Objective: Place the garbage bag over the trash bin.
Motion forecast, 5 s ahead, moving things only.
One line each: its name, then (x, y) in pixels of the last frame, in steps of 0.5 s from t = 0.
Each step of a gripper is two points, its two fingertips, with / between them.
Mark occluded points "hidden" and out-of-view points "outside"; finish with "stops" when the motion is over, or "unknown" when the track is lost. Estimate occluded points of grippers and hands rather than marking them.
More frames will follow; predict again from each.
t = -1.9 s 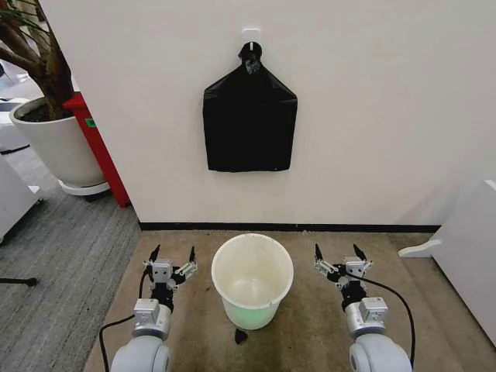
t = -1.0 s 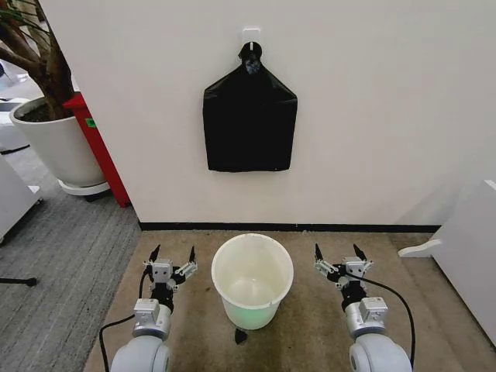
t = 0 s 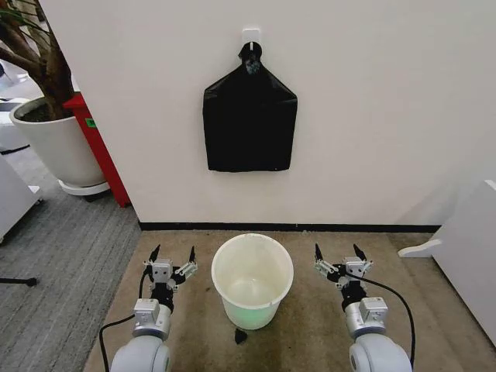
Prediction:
robot's left gripper: (159, 247)/(191, 248) (159, 247)/(191, 248) (159, 247)/(191, 248) (159, 247)/(191, 248) (159, 247)/(191, 248) (159, 247)/(191, 248) (158, 247)/(190, 248) (105, 226)/(146, 224) (99, 222)/(143, 221) stops
robot's right gripper: (351, 244)/(319, 245) (351, 244)/(319, 245) (351, 244)/(319, 245) (351, 244)/(319, 245) (351, 244)/(319, 245) (351, 244)/(319, 245) (351, 244)/(319, 245) (376, 244)/(338, 242) (404, 242)/(360, 237) (373, 246)/(339, 241) (365, 238)/(334, 233)

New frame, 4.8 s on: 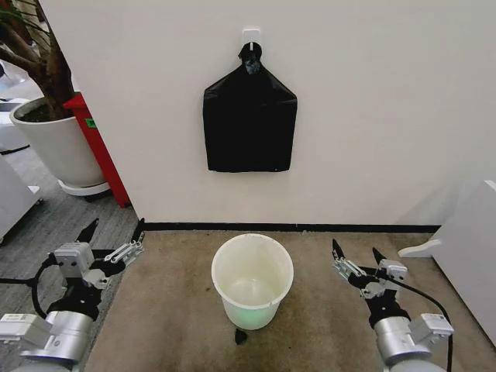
robot's left gripper: (97, 222)/(140, 221) (103, 223)/(145, 224) (111, 224)/(151, 226) (107, 216)/(147, 219) (101, 223)/(142, 224) (105, 227)/(146, 230) (106, 225)/(147, 228) stops
robot's right gripper: (369, 246)/(336, 241) (369, 237)/(337, 232) (371, 242)/(338, 236) (372, 241)/(339, 235) (334, 170)/(318, 153) (264, 103)/(260, 69) (253, 68)/(248, 29) (254, 68)/(249, 44) (252, 61)/(250, 52) (257, 66)/(257, 65) (244, 107)/(244, 107)

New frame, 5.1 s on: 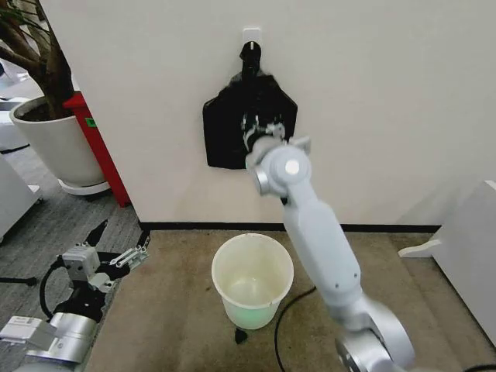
robot's left gripper: (105, 223)/(146, 225) (105, 224)/(146, 226) (104, 223)/(145, 224) (107, 220)/(148, 222) (115, 199)/(155, 206) (118, 143)/(155, 155) (158, 112)/(191, 128) (213, 104)/(239, 127) (222, 110)/(245, 131) (228, 120)/(238, 127) (215, 105)/(215, 105)
robot's right gripper: (243, 122)/(243, 122) (247, 167)/(247, 167) (250, 150)/(250, 150) (249, 176)/(249, 176) (247, 155)/(247, 155) (239, 170)/(239, 170) (233, 170)/(233, 170) (243, 166)/(243, 166) (245, 170)/(245, 170) (250, 169)/(250, 169) (257, 175)/(257, 174)

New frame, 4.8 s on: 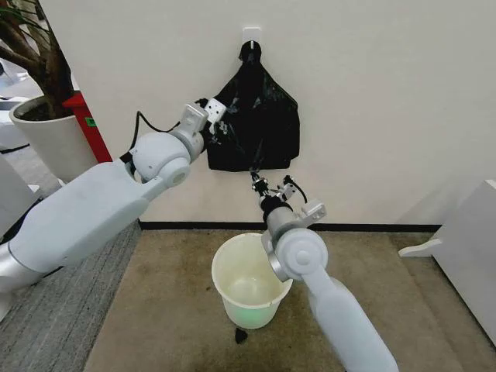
black garbage bag: (250, 121) (241, 117) (235, 115) (234, 115) (234, 115) (232, 113) (233, 116) (239, 131) (237, 155) (251, 183) (250, 236)
robot's left gripper: (224, 115)/(224, 116) (201, 94)/(201, 94) (198, 91)/(198, 91) (199, 90)/(199, 90) (196, 91)/(196, 91) (190, 82)/(190, 82) (183, 88)/(183, 88) (192, 147)/(192, 147) (187, 148)/(188, 148) (212, 179)/(212, 179) (219, 213)/(219, 213)
robot's right gripper: (254, 173)/(254, 173) (270, 163)/(262, 158) (276, 124)/(248, 118) (277, 128)/(247, 119) (274, 125)/(259, 120) (271, 117)/(271, 117) (274, 120)/(274, 120) (275, 149)/(275, 149) (281, 143)/(281, 143) (310, 165)/(310, 165) (293, 217)/(293, 217)

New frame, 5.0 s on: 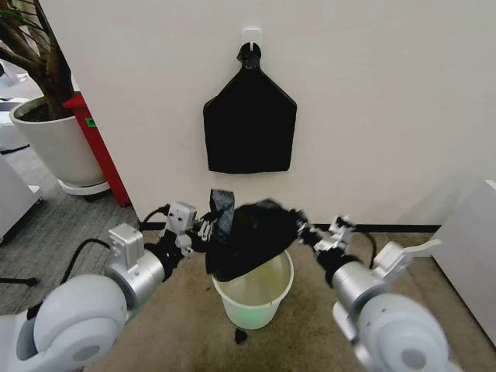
black garbage bag: (250, 236) (237, 245) (242, 255) (248, 265) (254, 281) (250, 290) stops
robot's left gripper: (219, 213)/(219, 213) (212, 217)/(212, 217) (218, 242)/(218, 242) (210, 233)/(210, 233) (207, 283)/(207, 283) (204, 294)/(205, 294) (203, 305)/(203, 305) (202, 300)/(202, 300) (202, 304)/(202, 304) (212, 313)/(212, 313) (190, 302)/(206, 306)
robot's right gripper: (293, 217)/(293, 217) (276, 225)/(276, 225) (259, 255)/(259, 255) (291, 245)/(291, 245) (306, 276)/(306, 276) (300, 298)/(300, 298) (302, 298)/(301, 298) (302, 294)/(302, 294) (297, 284)/(297, 284) (296, 288)/(293, 286) (318, 299)/(299, 292)

